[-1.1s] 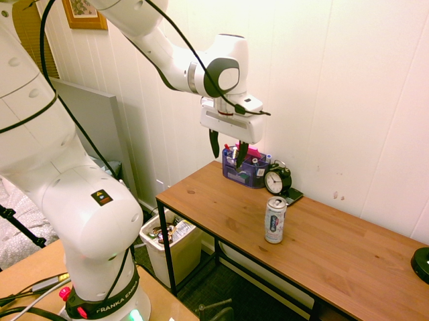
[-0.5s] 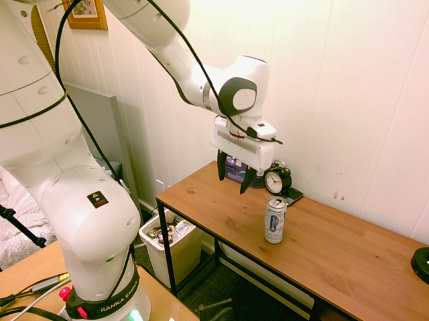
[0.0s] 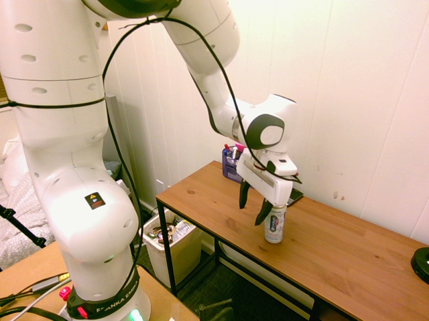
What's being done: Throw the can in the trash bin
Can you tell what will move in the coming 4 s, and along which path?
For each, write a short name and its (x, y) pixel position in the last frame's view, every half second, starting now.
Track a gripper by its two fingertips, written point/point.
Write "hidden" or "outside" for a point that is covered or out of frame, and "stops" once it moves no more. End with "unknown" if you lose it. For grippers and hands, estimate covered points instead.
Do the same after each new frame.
silver drink can: (275, 220) (275, 220) (275, 220) (275, 219) (274, 219) (269, 202) (210, 132) (159, 111) (158, 116)
gripper: (256, 224)/(241, 208) (273, 228)/(260, 211) (280, 229)/(268, 213) (280, 230)/(267, 214) (282, 233)/(275, 225) (277, 222)/(271, 215) (222, 140)/(215, 135) (157, 115)/(151, 112) (164, 127)/(159, 125)

